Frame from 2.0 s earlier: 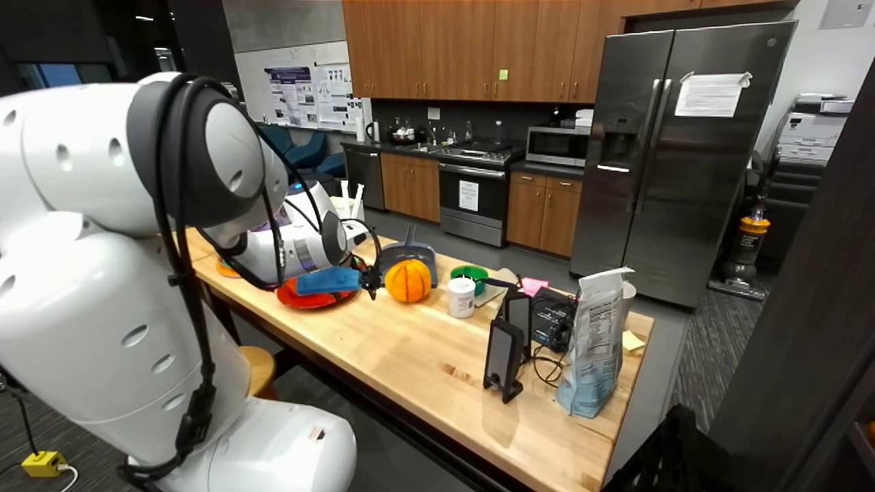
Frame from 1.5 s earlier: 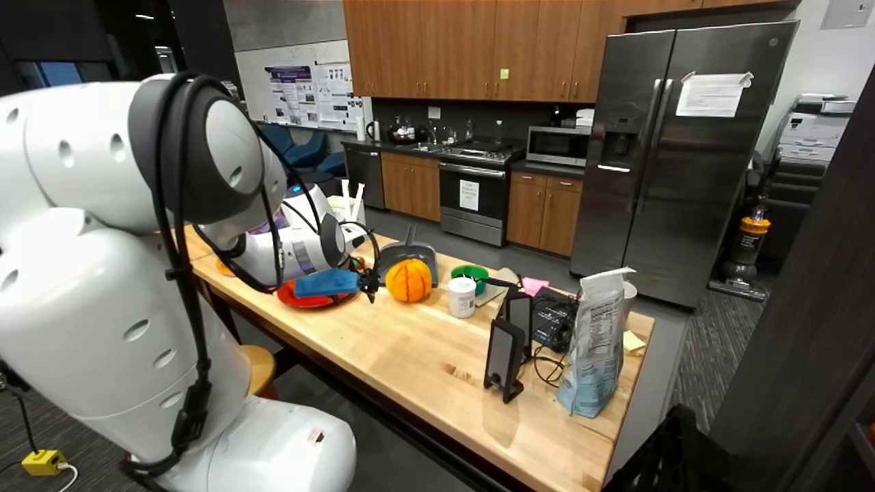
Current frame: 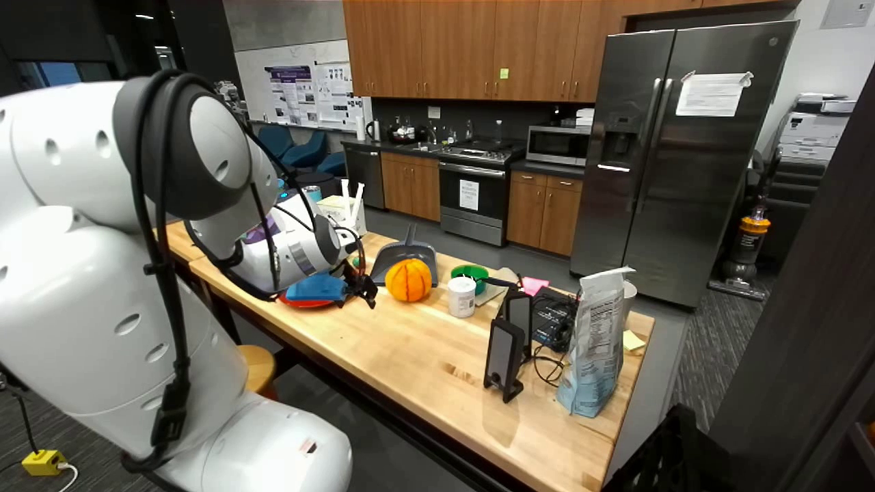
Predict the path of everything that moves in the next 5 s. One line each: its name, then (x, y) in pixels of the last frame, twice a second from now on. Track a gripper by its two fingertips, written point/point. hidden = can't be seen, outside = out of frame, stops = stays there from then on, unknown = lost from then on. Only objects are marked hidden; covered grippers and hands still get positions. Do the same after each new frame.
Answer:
gripper: (373, 306)/(344, 306) (372, 309)/(343, 308) (374, 315)/(345, 314) (374, 315)/(346, 313) (375, 313)/(347, 311) (375, 312)/(348, 311) (374, 310)/(347, 307) (372, 306)/(346, 303) (373, 306)/(346, 302) (372, 306)/(346, 302) (372, 281)/(345, 278)

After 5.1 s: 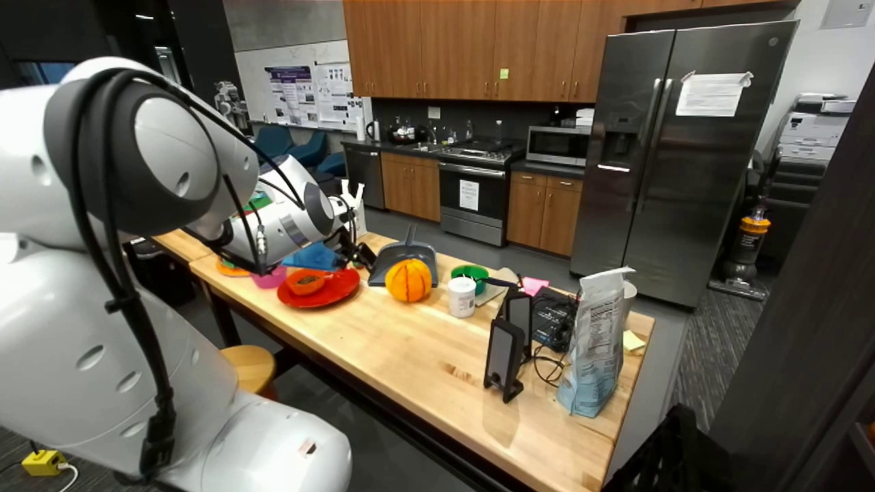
gripper: (373, 272)/(346, 268) (382, 269)/(355, 264) (379, 295)/(353, 291) (378, 306)/(351, 301) (379, 293)/(352, 290) (385, 276)/(358, 277) (386, 279)/(360, 280) (386, 283)/(361, 283) (388, 281)/(364, 282) (390, 275)/(367, 277) (385, 258)/(362, 261)

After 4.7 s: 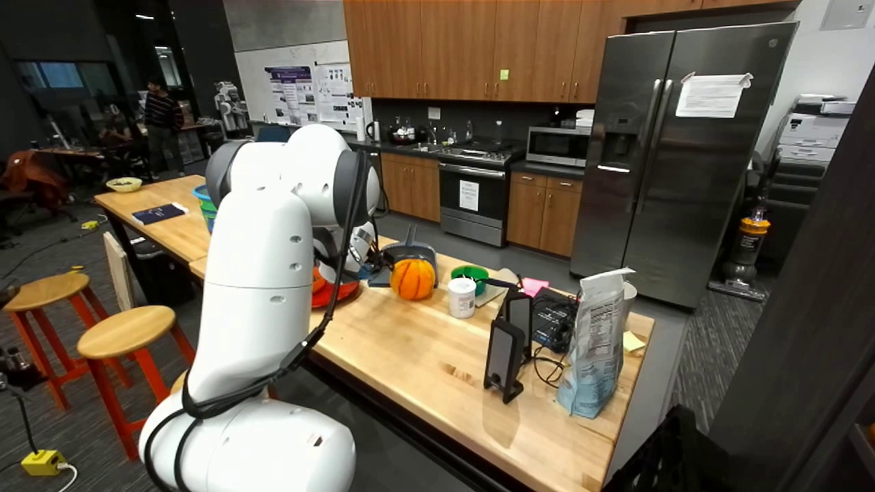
red plate: (319, 287) (319, 287) (319, 287) (319, 289) (320, 296) (317, 307) stops
small orange bowl: (306, 283) hidden hidden hidden (309, 288) (304, 301) stops
gripper: (393, 267)/(370, 270) (372, 255)/(349, 259) (372, 256)/(350, 260) (353, 283)/(329, 288) (341, 311)/(320, 314) (334, 323)/(315, 323) (334, 323)/(315, 323) (334, 323)/(316, 323) (336, 315)/(317, 317) stops

